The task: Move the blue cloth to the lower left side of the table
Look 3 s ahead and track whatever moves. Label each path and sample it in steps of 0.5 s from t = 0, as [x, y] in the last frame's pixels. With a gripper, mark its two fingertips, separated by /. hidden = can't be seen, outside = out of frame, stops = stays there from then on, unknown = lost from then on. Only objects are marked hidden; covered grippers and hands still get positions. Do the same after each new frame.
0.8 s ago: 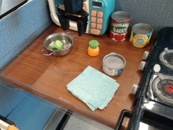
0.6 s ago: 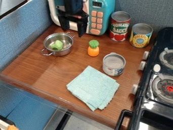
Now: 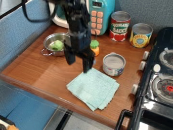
light blue cloth: [93, 88] [94, 87] [83, 81] [59, 75] [45, 71] [37, 68] [35, 71]
black robot gripper: [71, 64]/[85, 73] [83, 82]/[97, 93] [74, 80]/[87, 91] [50, 75]/[63, 83] [37, 70]/[49, 78] [29, 65]/[41, 73] [25, 61]/[38, 69]

